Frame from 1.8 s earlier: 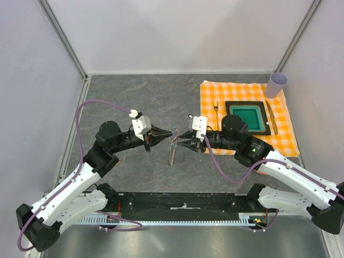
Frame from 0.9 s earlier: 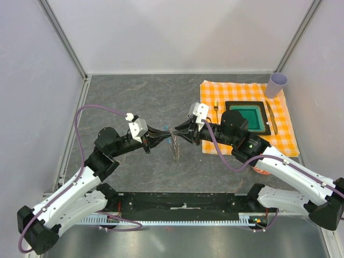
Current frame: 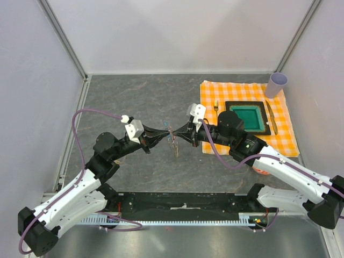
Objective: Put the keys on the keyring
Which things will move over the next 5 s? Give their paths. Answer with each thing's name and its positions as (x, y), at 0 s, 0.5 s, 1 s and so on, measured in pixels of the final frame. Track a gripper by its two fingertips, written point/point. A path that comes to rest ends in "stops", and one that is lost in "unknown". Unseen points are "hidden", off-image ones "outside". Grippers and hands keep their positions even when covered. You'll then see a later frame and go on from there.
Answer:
blue-headed key: (169, 139) (168, 139) (168, 138) (167, 136) (167, 136) (166, 137) (167, 137) (171, 137) (169, 142) (176, 138) (181, 138)
robot's left gripper: (169, 131)/(169, 131) (167, 130)/(167, 130) (166, 128)/(166, 128) (167, 128)/(167, 128) (167, 128)/(167, 128) (167, 127)/(167, 127) (166, 129)/(166, 129) (168, 131)/(168, 131) (169, 132)/(169, 132) (169, 132)/(169, 132) (169, 124)/(172, 133)
robot's right gripper: (174, 132)/(174, 132) (173, 133)/(174, 133) (175, 134)/(176, 131) (174, 133)/(175, 130) (172, 133)/(172, 133) (166, 136)/(166, 136) (174, 139)/(175, 134) (174, 133)/(176, 126) (172, 133)/(172, 130) (172, 131)/(172, 131) (178, 131)/(178, 131)

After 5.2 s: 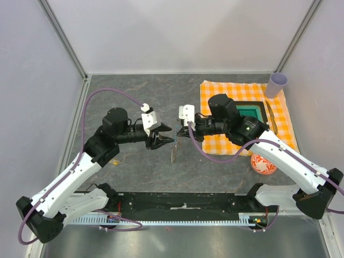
robot's left gripper: (172, 130)/(174, 139) (174, 134)/(175, 140) (176, 136)/(177, 140) (177, 139)/(177, 140) (177, 140)/(177, 140) (175, 140)/(175, 140) (174, 134)/(174, 134) (174, 134)/(174, 134) (175, 138)/(175, 138) stops
robot's right gripper: (178, 134)/(178, 134) (178, 136)/(178, 136) (178, 137)/(178, 137) (178, 137)/(178, 137) (178, 138)/(178, 138) (180, 133)/(181, 126) (180, 134)/(182, 128) (180, 137)/(182, 131) (180, 135)/(181, 132) (180, 137)/(180, 135) (180, 137)/(180, 137)

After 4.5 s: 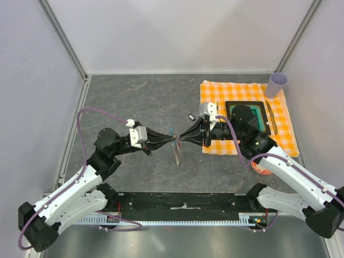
metal keyring holder with blue handle: (176, 146) (176, 146) (176, 147) (176, 147) (176, 147) (176, 147) (178, 142) (180, 134) (178, 145) (182, 147) (183, 144)
red-headed key: (178, 144) (181, 143) (183, 143) (183, 143) (181, 144) (179, 144) (179, 141) (182, 134) (181, 140) (184, 142) (185, 144)
blue-headed key: (175, 144) (173, 144) (172, 144) (172, 144) (173, 144) (174, 144) (176, 140) (179, 133) (177, 139) (181, 142) (181, 141)
robot's left gripper: (175, 138)/(175, 138) (175, 139)/(175, 139) (177, 138)/(177, 138) (176, 137)/(176, 137) (176, 137)/(176, 137) (176, 137)/(176, 137) (176, 136)/(176, 136) (165, 129)/(168, 136) (167, 130)/(170, 139) (176, 134)/(178, 142) (180, 135)/(181, 142)
robot's right gripper: (180, 137)/(180, 135) (180, 137)/(180, 137) (177, 138)/(177, 138) (185, 135)/(186, 130) (181, 141)/(181, 136) (179, 138)/(179, 136) (179, 136)/(179, 136) (180, 126)/(180, 126) (181, 131)/(181, 131) (184, 134)/(184, 134) (184, 136)/(184, 136)

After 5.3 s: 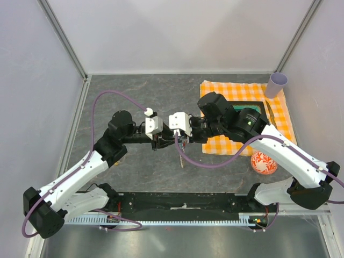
metal keyring holder with blue handle: (182, 148) (180, 146) (183, 146) (180, 146) (176, 139) (178, 138) (177, 140) (177, 137) (177, 135) (176, 133) (176, 130)
red-headed key: (183, 145) (184, 144) (184, 144) (181, 140) (181, 133) (180, 132) (179, 131) (180, 130) (179, 130) stops
blue-headed key: (180, 142) (180, 142) (181, 142) (177, 141) (175, 137) (177, 136) (178, 136) (176, 133) stops
robot's left gripper: (182, 136)/(182, 140) (182, 139)/(182, 140) (181, 138)/(181, 138) (178, 135)/(178, 135) (179, 130)/(179, 130) (178, 128)/(178, 128) (178, 125)/(178, 125) (177, 123)/(177, 123) (177, 122)/(177, 122) stops
robot's right gripper: (183, 137)/(183, 137) (183, 138)/(183, 138) (183, 136)/(183, 136) (187, 135)/(188, 129) (181, 134)/(183, 128) (182, 129)/(182, 129) (179, 131)/(180, 129) (181, 130)/(182, 129) (179, 130)/(182, 123) (178, 125)/(178, 124) (174, 127)/(174, 127)

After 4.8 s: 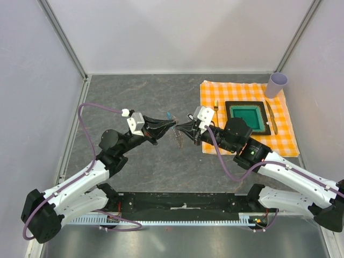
metal keyring holder with blue handle: (176, 131) (177, 128) (172, 142) (174, 138) (174, 139) (178, 143) (177, 143) (176, 141) (177, 136) (180, 144) (181, 142)
red-headed key: (177, 130) (174, 132) (177, 132) (178, 135) (179, 136) (180, 137) (180, 137) (180, 136) (181, 136) (188, 138) (187, 140)
blue-headed key: (175, 132) (175, 131) (173, 135) (173, 136) (176, 138) (177, 140) (177, 139) (177, 138) (178, 134) (180, 136) (181, 138)
robot's left gripper: (175, 121)/(175, 121) (175, 121)/(175, 121) (173, 126)/(173, 126) (175, 129)/(175, 129) (176, 130)/(176, 130) (176, 130)/(176, 130) (175, 129)/(175, 129) (172, 126)/(175, 132) (169, 122)/(175, 133) (177, 129)/(179, 141) (183, 134)/(184, 140)
robot's right gripper: (176, 126)/(176, 126) (172, 127)/(173, 126) (187, 120)/(189, 115) (180, 129)/(180, 126) (178, 129)/(178, 127) (178, 130)/(178, 128) (177, 130)/(177, 130) (178, 130)/(178, 130) (180, 126)/(180, 126) (187, 132)/(187, 132) (186, 134)/(186, 134)

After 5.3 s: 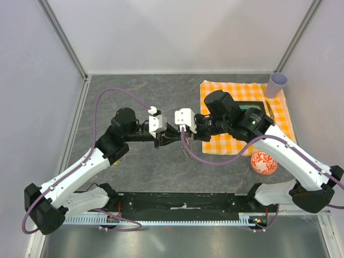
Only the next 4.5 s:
metal keyring holder with blue handle: (186, 144) (179, 149) (180, 148) (178, 142) (182, 139) (175, 142) (172, 138) (179, 138) (183, 144) (175, 140)
red-headed key: (187, 141) (187, 141) (188, 142) (182, 141) (181, 133) stops
blue-headed key: (183, 140) (181, 142) (180, 143) (180, 141) (181, 137) (178, 134) (178, 134) (178, 135) (179, 136) (177, 138)
robot's left gripper: (184, 136)/(184, 138) (185, 137)/(185, 137) (185, 138)/(185, 138) (181, 136)/(181, 136) (177, 129)/(177, 129) (175, 126)/(175, 126) (176, 126)/(176, 126) (177, 128)/(177, 128) stops
robot's right gripper: (186, 134)/(186, 134) (187, 136)/(187, 136) (187, 136)/(187, 136) (188, 128)/(189, 125) (183, 128)/(185, 124) (185, 124)/(186, 119) (183, 127)/(183, 122) (182, 125)/(182, 125) (182, 128)/(182, 127) (182, 129)/(182, 129)

